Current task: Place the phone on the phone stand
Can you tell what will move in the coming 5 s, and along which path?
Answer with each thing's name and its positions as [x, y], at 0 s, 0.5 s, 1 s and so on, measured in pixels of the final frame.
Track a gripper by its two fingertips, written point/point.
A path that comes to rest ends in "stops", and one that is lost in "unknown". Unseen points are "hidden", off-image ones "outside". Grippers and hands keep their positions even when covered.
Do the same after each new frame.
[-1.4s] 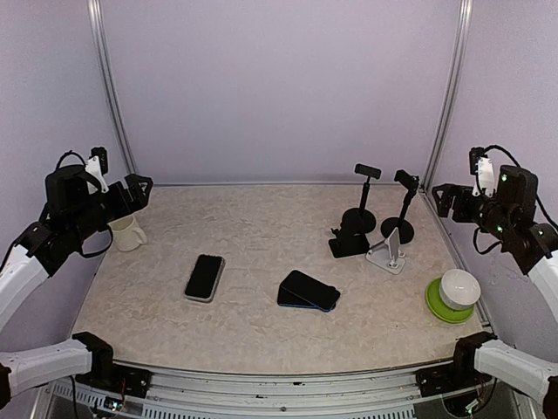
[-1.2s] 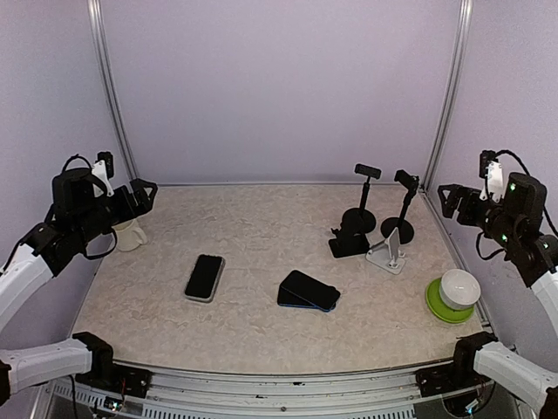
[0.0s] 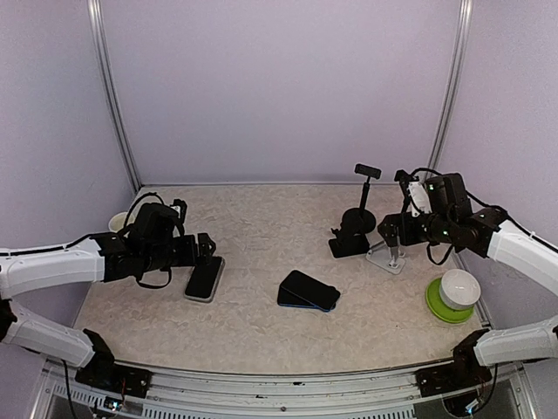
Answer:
black folding phone stand: [348, 237] [348, 237] [348, 237] [348, 237] [348, 237] [347, 237] [344, 235] [319, 235] [293, 246] [275, 261] [267, 275]
robot's left gripper: [182, 248]/[214, 246] [196, 259]/[228, 259] [199, 260]/[232, 261] [196, 257]/[229, 258] [196, 257]/[229, 258] [196, 255]/[229, 256] [195, 256]/[228, 257] [200, 248]/[232, 253] [216, 237]/[243, 250] [235, 248]/[252, 265] [249, 263]/[256, 274]
robot's right gripper: [379, 229]/[410, 223] [364, 217]/[391, 213] [352, 212]/[372, 211] [349, 215]/[361, 215] [350, 219]/[363, 219] [353, 221]/[358, 221] [349, 218]/[349, 218] [329, 212]/[330, 211] [298, 229]/[298, 229] [284, 239]/[285, 239] [277, 254]/[277, 254]

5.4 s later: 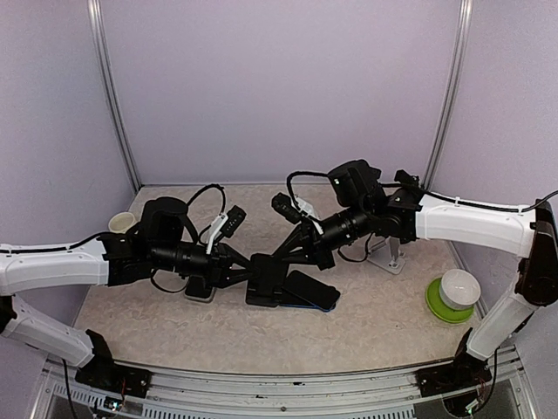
black folding phone stand: [266, 280] [264, 285] [253, 254] [242, 223] [230, 199] [230, 201] [230, 215] [225, 218] [221, 220] [220, 222] [218, 223]
robot's left gripper: [257, 270]/[259, 273] [259, 273]/[259, 273] [257, 255]/[258, 255] [240, 215]/[240, 215] [225, 189]/[225, 189] [227, 191]/[227, 191] [229, 205]/[229, 205] [221, 207]/[222, 207] [219, 209]/[222, 209] [211, 214]/[218, 214] [200, 209]/[213, 208]
robot's right gripper: [275, 260]/[275, 259] [276, 266]/[276, 255] [280, 262]/[291, 231] [304, 245]/[326, 223] [310, 256]/[331, 234] [312, 261]/[333, 238] [311, 264]/[332, 241] [309, 268]/[330, 246] [309, 268]/[330, 246] [311, 264]/[333, 243] [323, 253]/[350, 237]

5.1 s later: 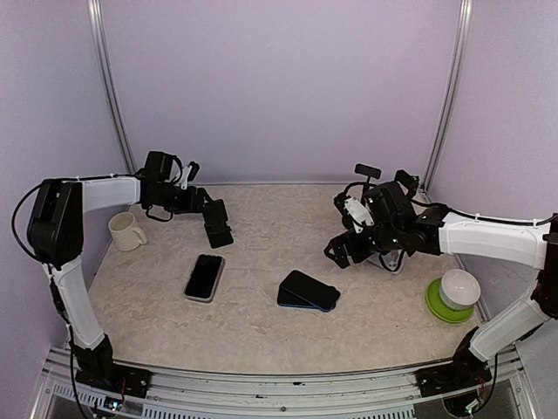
black folding phone stand: [218, 223] [218, 223] [218, 223] [218, 223] [218, 223] [218, 224] [218, 224] [217, 223] [215, 222] [197, 214] [182, 210]
robot's left gripper: [198, 207]/[214, 206] [207, 198]/[235, 199] [198, 200]/[229, 205] [201, 202]/[230, 207] [202, 212]/[229, 217] [205, 203]/[218, 205] [205, 205]/[214, 206] [205, 206]/[211, 206] [205, 205]/[205, 205] [180, 176]/[180, 176] [169, 178]/[176, 177]
robot's right gripper: [327, 251]/[355, 236] [340, 240]/[371, 230] [341, 241]/[371, 231] [340, 242]/[371, 231] [340, 247]/[370, 236] stops

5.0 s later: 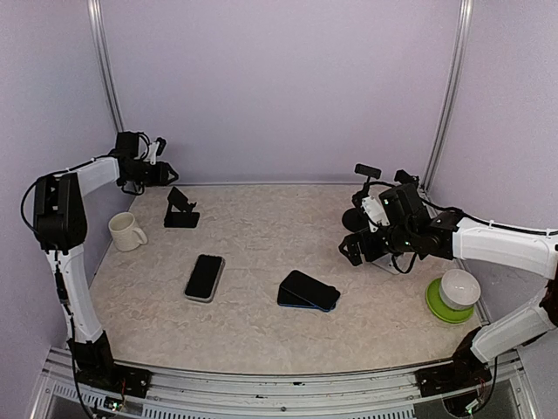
robot's left gripper: [168, 178]/[177, 177] [167, 196]/[187, 192] [174, 189]/[184, 187] [177, 189]/[179, 188] [177, 181]/[178, 181] [171, 187]/[182, 185] [160, 169]/[180, 164] [193, 172]/[215, 171] [212, 186]/[234, 187] [215, 193]/[237, 194] [217, 192]/[239, 194]
robot's right gripper: [341, 248]/[371, 235] [341, 248]/[370, 235] [339, 249]/[369, 237] [339, 249]/[369, 237] [340, 250]/[369, 237] [346, 247]/[376, 234] [372, 234]/[403, 230] [376, 235]/[406, 231] [375, 238]/[402, 233] [381, 237]/[394, 235] [376, 243]/[400, 240]

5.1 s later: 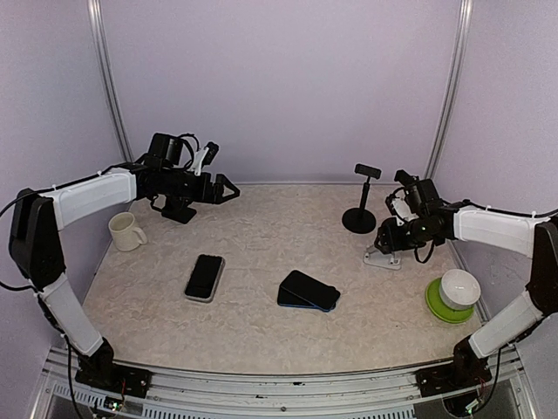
white folding phone stand: [384, 250] [368, 255] [356, 259] [356, 259] [355, 260] [355, 260] [354, 258] [342, 247] [325, 234] [299, 219] [286, 218]
robot's left gripper: [217, 192]/[239, 194] [217, 195]/[239, 197] [217, 198]/[239, 199] [213, 196]/[237, 197] [210, 203]/[234, 203] [209, 204]/[234, 204] [210, 203]/[234, 204] [208, 196]/[233, 197] [203, 193]/[229, 194] [193, 193]/[219, 195] [190, 205]/[215, 207]
robot's right gripper: [377, 244]/[400, 240] [358, 246]/[379, 243] [341, 246]/[362, 242] [351, 240]/[384, 239] [346, 243]/[380, 246] [341, 238]/[372, 244] [347, 236]/[367, 238] [344, 236]/[364, 235] [321, 221]/[339, 217] [283, 195]/[297, 187] [270, 191]/[282, 183]

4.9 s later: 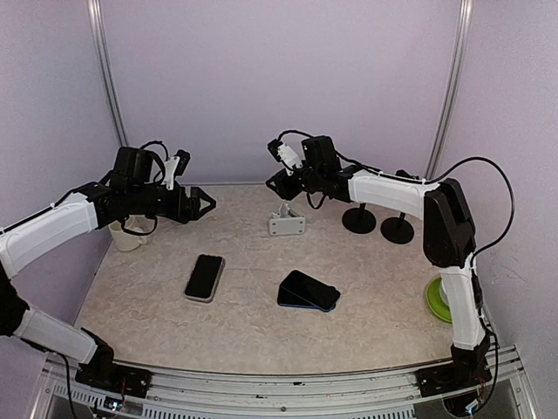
white folding phone stand: [286, 218] [286, 218] [286, 218] [285, 218] [286, 227] [287, 228] [290, 226] [292, 224] [295, 225] stops
robot's left gripper: [189, 202]/[215, 204] [193, 210]/[219, 211] [197, 215]/[223, 216] [199, 217]/[226, 218] [205, 216]/[231, 217] [234, 190]/[257, 193] [271, 193]/[284, 200] [280, 206]/[291, 213] [288, 214]/[294, 218] [292, 215]/[293, 215] [289, 212]/[289, 212]
robot's right gripper: [268, 185]/[279, 177] [280, 189]/[296, 184] [285, 217]/[299, 214] [289, 232]/[299, 229] [294, 240]/[304, 236] [302, 228]/[315, 222] [309, 218]/[326, 212] [302, 228]/[324, 218] [314, 226]/[338, 216] stops

